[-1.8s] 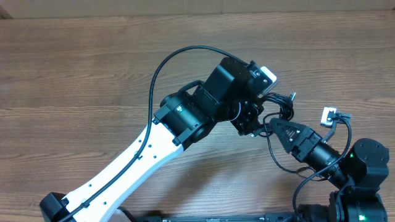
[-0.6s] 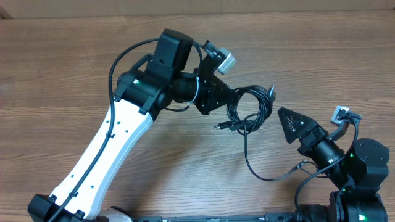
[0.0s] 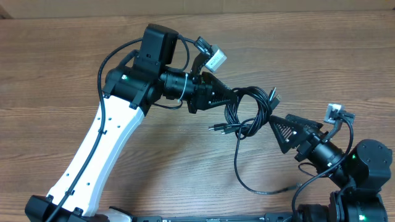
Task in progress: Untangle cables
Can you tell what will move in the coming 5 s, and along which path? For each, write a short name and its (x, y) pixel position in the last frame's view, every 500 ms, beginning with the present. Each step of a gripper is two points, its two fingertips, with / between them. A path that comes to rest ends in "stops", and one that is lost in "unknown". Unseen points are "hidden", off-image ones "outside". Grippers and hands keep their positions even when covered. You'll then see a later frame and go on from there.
coiled black cable bundle: (249, 114) (253, 118) (257, 121) (261, 126) (263, 129) (256, 128) (245, 123) (245, 115) (250, 113) (248, 107) (245, 97)
robot's left gripper: (236, 98)/(236, 98) (237, 99)/(237, 99) (243, 105)/(244, 106) (248, 112)/(248, 112) (250, 113)/(250, 114) (247, 112)/(247, 112) (228, 109)/(228, 109) (235, 101)/(235, 101) (236, 101)/(236, 102) (232, 98)/(232, 98) (227, 93)/(227, 93)
robot's right gripper: (271, 118)/(286, 116) (267, 123)/(282, 117) (270, 119)/(286, 114) (281, 108)/(301, 109) (303, 110)/(327, 125) (309, 113)/(333, 131) (282, 120)/(306, 127) (264, 131)/(283, 128) (261, 135)/(277, 128) (268, 125)/(286, 124) (276, 117)/(292, 124)

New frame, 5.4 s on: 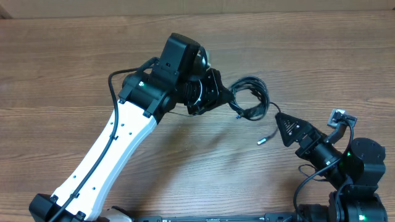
coiled black cable bundle: (250, 99) (256, 111) (263, 118) (271, 126) (273, 128) (274, 129) (271, 125) (267, 119) (259, 114) (252, 105) (260, 100)
robot's left gripper: (233, 98)/(233, 98) (239, 101)/(239, 101) (242, 100)/(242, 101) (255, 113)/(255, 113) (259, 118)/(259, 118) (262, 120)/(262, 120) (257, 113)/(257, 113) (252, 107)/(252, 107) (246, 102)/(247, 102) (236, 90)/(237, 91) (251, 89)/(251, 89)
robot's right gripper: (278, 116)/(293, 124) (273, 119)/(289, 125) (272, 121)/(287, 125) (272, 119)/(289, 121) (274, 120)/(293, 125) (278, 122)/(299, 130) (274, 122)/(293, 127) (264, 129)/(280, 126) (264, 133)/(281, 132) (266, 132)/(284, 133) (266, 131)/(281, 130)

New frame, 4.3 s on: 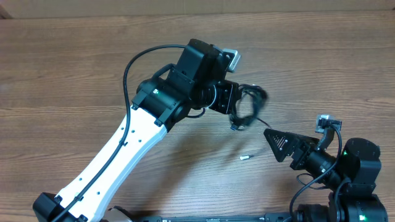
coiled black cable bundle: (248, 107) (257, 102) (265, 97) (278, 101) (286, 104) (287, 107) (288, 111) (289, 114) stops
robot's left gripper: (239, 94)/(239, 94) (241, 91)/(241, 91) (263, 85)/(263, 85) (276, 84)/(276, 85) (283, 91)/(284, 91) (287, 95)/(287, 95) (289, 98)/(289, 98) (292, 106)/(293, 106) (268, 100)/(288, 118) (236, 97)/(266, 115) (245, 103)/(270, 122)
robot's right gripper: (266, 132)/(284, 134) (265, 131)/(282, 130) (270, 126)/(283, 129) (280, 114)/(283, 122) (282, 113)/(284, 121) (284, 111)/(286, 118) (283, 112)/(285, 118) (285, 114)/(285, 115) (286, 117)/(286, 118) (284, 121)/(284, 121) (283, 121)/(283, 122)

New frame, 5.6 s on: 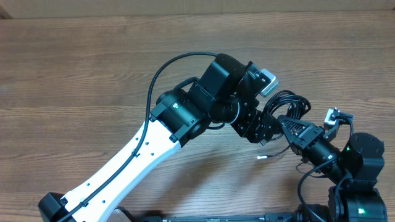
coiled black cable bundle: (286, 113) (285, 113) (284, 112) (271, 100) (258, 90) (257, 91) (259, 93) (266, 98) (273, 103) (276, 106) (276, 107)
robot's left gripper: (259, 106)/(280, 126) (261, 109)/(274, 118) (268, 114)/(269, 114) (259, 105)/(260, 105) (247, 95)/(248, 95) (240, 92)/(240, 92) (246, 98)/(247, 98) (251, 101)/(251, 101) (259, 108)/(260, 109) (265, 111)/(265, 111) (267, 112)/(267, 112)
robot's right gripper: (280, 120)/(280, 120) (278, 119)/(278, 119) (278, 119)/(278, 119) (276, 113)/(279, 124) (277, 110)/(281, 122) (275, 111)/(283, 119) (273, 112)/(284, 117) (274, 112)/(285, 116) (278, 108)/(289, 113) (278, 107)/(290, 112) (277, 109)/(290, 117)

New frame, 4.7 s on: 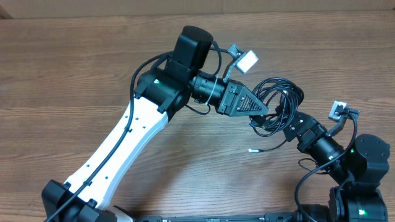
coiled black cable bundle: (276, 106) (276, 107) (275, 108) (270, 99) (266, 89) (264, 80) (268, 70) (277, 72) (285, 79) (295, 87) (296, 84)
robot's left gripper: (267, 111)/(267, 111) (267, 112)/(267, 113) (266, 111)/(266, 112) (262, 108)/(263, 108) (263, 99)/(263, 99) (251, 82)/(251, 82) (253, 70)/(254, 70) (270, 77)/(270, 77) (274, 81)/(274, 80) (290, 93)/(290, 93) (294, 89)/(294, 89)
robot's right gripper: (278, 109)/(290, 116) (278, 110)/(290, 118) (278, 111)/(291, 119) (277, 112)/(291, 120) (276, 107)/(289, 114) (277, 104)/(280, 117) (278, 103)/(277, 120) (281, 98)/(279, 114) (286, 94)/(283, 111) (290, 91)/(286, 109) (284, 95)/(283, 114)

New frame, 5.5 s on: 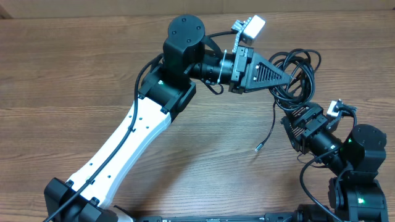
coiled black cable bundle: (294, 80) (290, 74) (286, 69) (273, 76) (258, 86) (243, 97) (238, 110) (248, 109) (251, 108) stops
robot's left gripper: (287, 80)/(287, 80) (281, 74)/(282, 73) (279, 70)/(279, 70) (270, 87)/(270, 87) (250, 85)/(250, 86) (236, 101)/(236, 101) (233, 116)/(233, 117) (249, 112)/(249, 113) (248, 110)/(249, 111) (245, 111)/(246, 112) (244, 109)/(245, 110)
robot's right gripper: (280, 100)/(283, 118) (278, 104)/(282, 121) (275, 104)/(279, 118) (273, 106)/(279, 118) (273, 106)/(280, 117) (277, 104)/(286, 116) (277, 104)/(286, 115) (275, 106)/(282, 118) (277, 104)/(284, 117) (272, 109)/(281, 115) (272, 107)/(276, 116)

